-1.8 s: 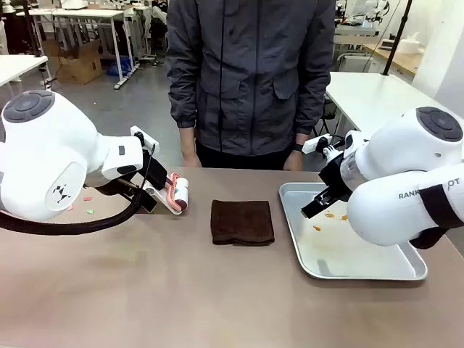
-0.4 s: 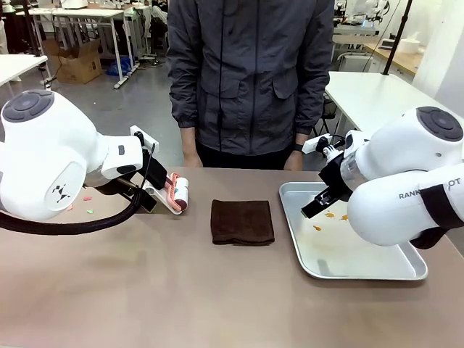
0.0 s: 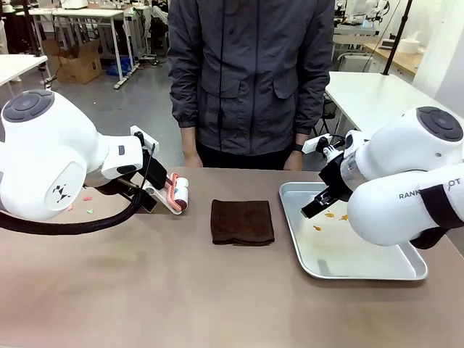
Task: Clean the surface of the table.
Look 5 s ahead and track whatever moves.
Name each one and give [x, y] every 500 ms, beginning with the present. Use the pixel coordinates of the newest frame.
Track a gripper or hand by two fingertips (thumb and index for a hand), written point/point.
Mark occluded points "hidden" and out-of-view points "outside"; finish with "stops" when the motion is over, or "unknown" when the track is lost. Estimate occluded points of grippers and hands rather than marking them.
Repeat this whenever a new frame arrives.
robot's left gripper: [152, 210]/[126, 193] [156, 223]/[128, 211] [110, 168]/[85, 177] [9, 148]/[7, 177] outside outside outside [44, 118]/[39, 148] [110, 122]/[89, 144] [149, 151]/[123, 166] [158, 162]/[132, 177]
robot's right gripper: [327, 197]/[304, 213] [338, 212]/[312, 222] [394, 200]/[369, 191] outside outside outside outside [436, 179]/[432, 154] [324, 172]/[298, 157] [288, 210]/[257, 199] [286, 216]/[255, 205]

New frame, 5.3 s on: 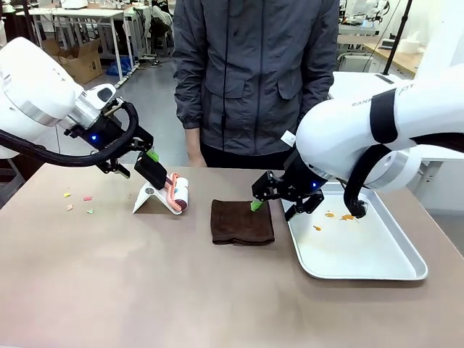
lint roller with black handle: [165, 182] [165, 182] [165, 182] [165, 182] [165, 182] [165, 182] [165, 181] [159, 173] [151, 163] [112, 163] [40, 168]
brown cloth: [242, 223] [242, 223] [242, 223] [242, 223] [242, 223] [242, 223] [241, 223] [248, 220] [257, 217] [286, 220] [357, 201]
robot's left gripper: [159, 161]/[133, 176] [167, 165]/[142, 180] [167, 170]/[142, 184] [167, 170]/[142, 184] [164, 173]/[147, 183] [159, 177]/[154, 180] [159, 177]/[154, 180] [164, 166]/[159, 169] [156, 149]/[153, 154] [93, 160]/[92, 165] [9, 170]/[12, 176]
robot's right gripper: [284, 218]/[253, 207] [270, 211]/[240, 203] [277, 216]/[245, 214] [274, 219]/[243, 216] [260, 222]/[254, 222] [262, 223]/[253, 222] [258, 222]/[256, 222] [242, 215]/[240, 214] [242, 185]/[241, 183] [288, 205]/[287, 203] [364, 170]/[365, 167]

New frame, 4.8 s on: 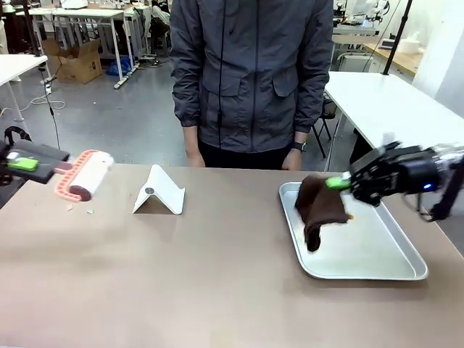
lint roller with black handle: [62, 170] [6, 166] [3, 166] stops
brown cloth: [320, 208] [412, 191] [439, 210] [455, 221] [456, 222] [456, 222] [456, 222] [453, 217] [433, 201] [404, 205] [375, 209]
hand on the right: [283, 173]/[289, 182] [283, 173]/[289, 182] [282, 173]/[288, 182] [281, 173]/[287, 182] [282, 173]/[288, 182] [292, 154]/[309, 167] [306, 145]/[332, 164] [307, 144]/[332, 163] [299, 147]/[322, 167] [296, 147]/[316, 167] [294, 148]/[310, 167]
robot's left gripper: [38, 168]/[40, 174] outside outside stops
robot's right gripper: [326, 190]/[326, 188] [421, 173]/[421, 171] outside outside outside outside outside outside [433, 178]/[433, 177] [390, 174]/[389, 174] [369, 196]/[368, 196]

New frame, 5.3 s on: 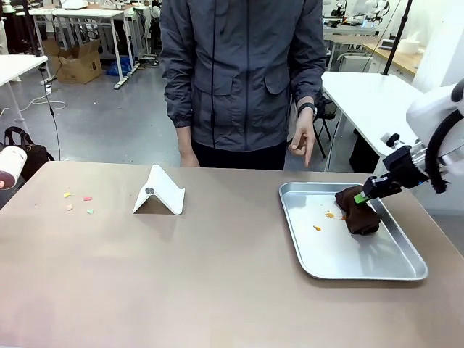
brown cloth: [358, 211] [352, 213] [331, 223] [327, 228] [347, 216] [338, 212] [329, 208] [354, 200] [402, 189] [440, 182] [438, 185]
hand on the left: [199, 171]/[193, 181] [186, 171]/[181, 181] [181, 171]/[175, 181] [176, 178]/[171, 188] [181, 172]/[175, 182] [192, 171]/[186, 181] [203, 171]/[197, 181] [208, 170]/[202, 181] stops
hand on the right: [292, 148]/[306, 167] [283, 170]/[288, 175] [271, 169]/[277, 175] [276, 175]/[282, 183] [276, 170]/[282, 178] [283, 170]/[289, 178] [290, 170]/[297, 178] [292, 170]/[298, 179] [290, 171]/[297, 180] stops
robot's right gripper: [356, 202]/[355, 202] [340, 210]/[339, 210] [317, 222]/[316, 221] [321, 228]/[320, 228] [346, 214]/[344, 214] [349, 205]/[348, 203] [336, 199]/[336, 197] [368, 156]/[369, 154] [439, 144]/[440, 141] [458, 165]/[460, 163] [457, 167]/[458, 165]

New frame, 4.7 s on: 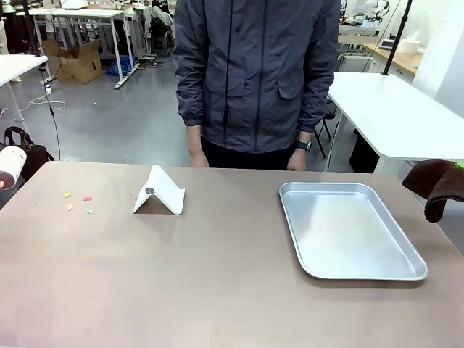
lint roller with black handle: [1, 168] [1, 168] [1, 168] [1, 168] [1, 168] [7, 176] [15, 186] [22, 195] [30, 195] [48, 188] [68, 174]
pink paper scrap: [88, 199] [88, 199] [88, 199] [88, 199] [88, 199] [88, 199] [88, 199] [88, 199] [88, 199] [90, 195] [103, 179]
robot's left gripper: outside outside outside outside outside outside outside [0, 193]/outside [10, 193]/[6, 198] [33, 187]/[29, 192] [61, 181]/[57, 185]

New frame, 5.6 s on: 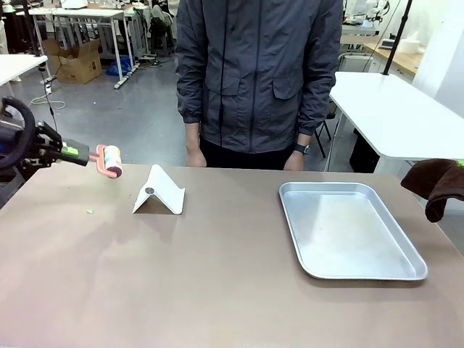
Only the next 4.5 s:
lint roller with black handle: [92, 157] [60, 173] [27, 188] [1, 201] [1, 201] [13, 192] [34, 186] [45, 194] [58, 194] [78, 191]
yellow paper scrap: [109, 151] [79, 162] [49, 173] [25, 182] [24, 183] [44, 177] [69, 177] [75, 189] hidden hidden
peach paper scrap: [111, 162] [76, 177] [42, 191] [14, 202] [13, 202] [36, 194] [63, 191] [72, 201] hidden hidden
pink paper scrap: [118, 159] [88, 171] [57, 182] [33, 191] [33, 191] hidden hidden hidden [84, 196] hidden
hand on the right: [284, 175]/[291, 184] [284, 175]/[291, 184] [285, 175]/[291, 185] [285, 175]/[292, 185] [285, 175]/[292, 185] [287, 175]/[293, 185] [288, 175]/[294, 185] [289, 175]/[295, 185] [291, 176]/[297, 186] [294, 178]/[299, 187]
robot's left gripper: [77, 155]/[75, 160] [38, 153]/[37, 159] outside outside outside outside [18, 183]/[17, 189] [28, 191]/[25, 196] [41, 193]/[38, 198] [64, 190]/[61, 194]

